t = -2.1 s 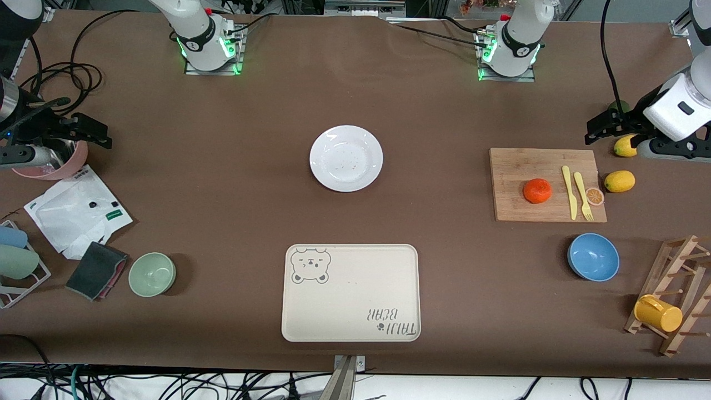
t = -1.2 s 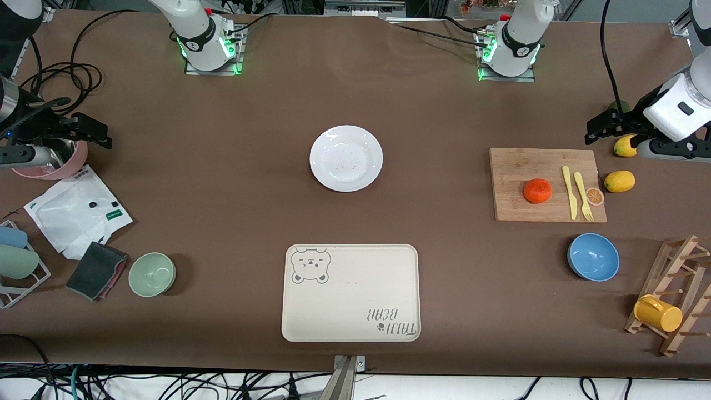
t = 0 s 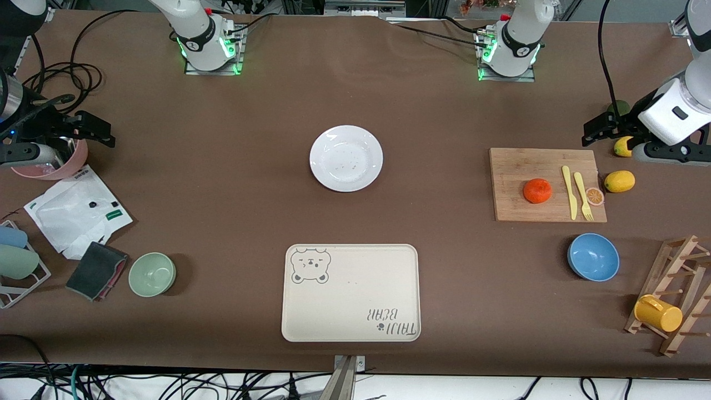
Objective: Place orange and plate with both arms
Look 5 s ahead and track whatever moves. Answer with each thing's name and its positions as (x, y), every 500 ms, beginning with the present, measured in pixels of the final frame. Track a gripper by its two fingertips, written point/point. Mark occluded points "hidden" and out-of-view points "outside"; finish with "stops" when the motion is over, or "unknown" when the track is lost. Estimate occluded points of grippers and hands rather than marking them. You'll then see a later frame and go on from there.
orange: (538, 191) (538, 191) (538, 191) (538, 191) (538, 191) (538, 191) (538, 191) (538, 191) (538, 191) (529, 191) (516, 192)
robot's left gripper: (585, 142)/(626, 145) (584, 142)/(626, 145) (584, 154)/(624, 157) (563, 193)/(598, 195) (551, 196)/(583, 198) (534, 194)/(564, 196) (530, 192)/(558, 195) (526, 192)/(554, 194) (524, 191)/(552, 194) (525, 191)/(548, 193) (521, 195)/(545, 198)

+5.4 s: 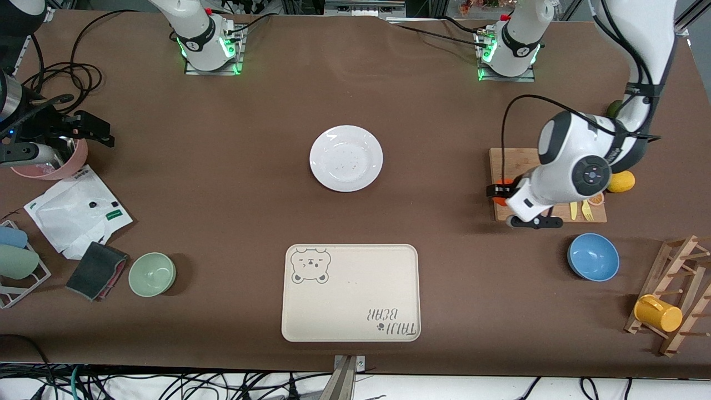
orange: (504, 192) hidden hidden hidden hidden hidden (343, 152) stops
robot's left gripper: (490, 192)/(515, 193) (436, 175)/(461, 170) (382, 151)/(406, 144) (347, 147)/(369, 137) (334, 150)/(354, 140) (331, 159)/(355, 147) (338, 161)/(363, 147) (378, 172)/(405, 158) (430, 187)/(463, 180) (504, 193)/(541, 196) (552, 166)/(595, 173)
robot's right gripper: (68, 147)/(111, 143) (65, 148)/(109, 144) (62, 149)/(105, 146) (62, 149)/(105, 146) (66, 152)/(108, 149) (72, 153)/(114, 149) (94, 156)/(132, 149) (150, 164)/(180, 156) (204, 163)/(228, 155) (231, 164)/(249, 154) (254, 167)/(269, 156)

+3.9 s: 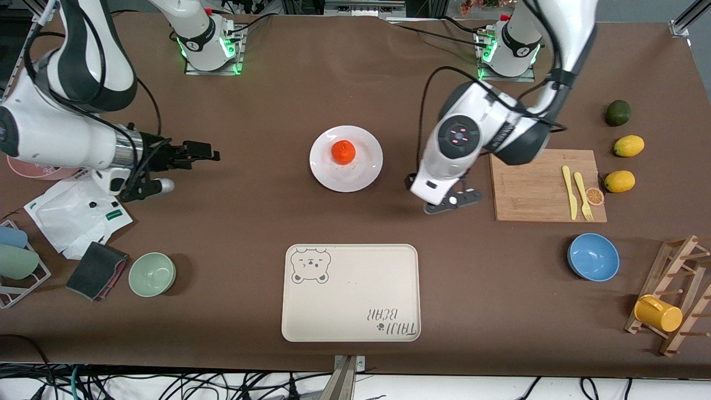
robot's left gripper: (417, 184)/(449, 175) (474, 190)/(511, 191) (544, 175)/(586, 181) (571, 158)/(613, 165) (563, 157)/(604, 164) (553, 149)/(597, 157) (565, 150)/(609, 159) (566, 150)/(608, 154) stops
robot's right gripper: (191, 165)/(217, 157) (225, 164)/(245, 154) (246, 166)/(261, 155) (273, 171)/(287, 161) (300, 170)/(314, 160) (304, 169)/(318, 158) (310, 164)/(321, 155) (312, 162)/(320, 155) stops

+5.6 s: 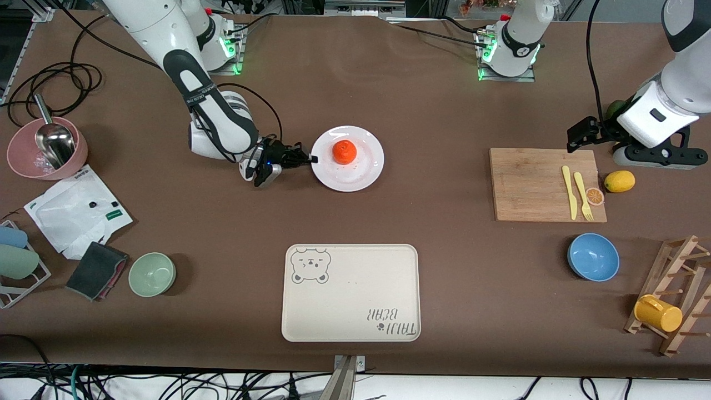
orange: (344, 152) (346, 174) (355, 206) (354, 253) (355, 283) stops
white plate: (348, 158) (348, 182) (355, 215) (354, 260) (354, 291) stops
robot's right gripper: (317, 161)/(317, 160) (316, 177)/(317, 177) (322, 203)/(323, 203) (321, 248)/(321, 248) (320, 277)/(321, 278) (329, 273)/(330, 274) (319, 277)/(324, 279) (309, 277)/(322, 279) (292, 278)/(311, 276) (254, 260)/(278, 250) (193, 223)/(222, 209)

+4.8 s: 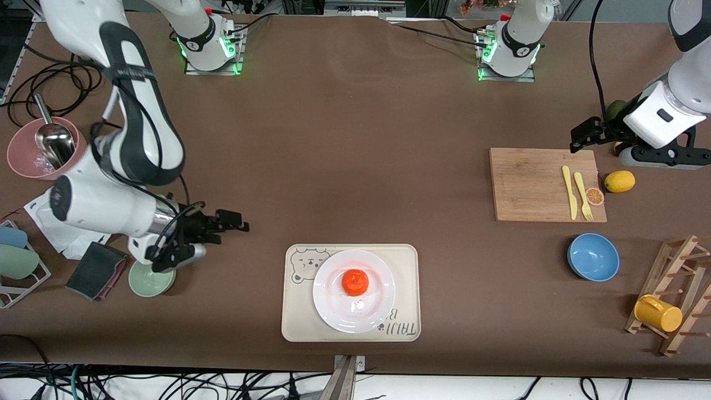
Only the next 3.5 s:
robot's right gripper: (220, 240)/(246, 228) (160, 208)/(191, 193) (106, 170)/(145, 154) (90, 140)/(133, 130) (76, 140)/(119, 133) stops

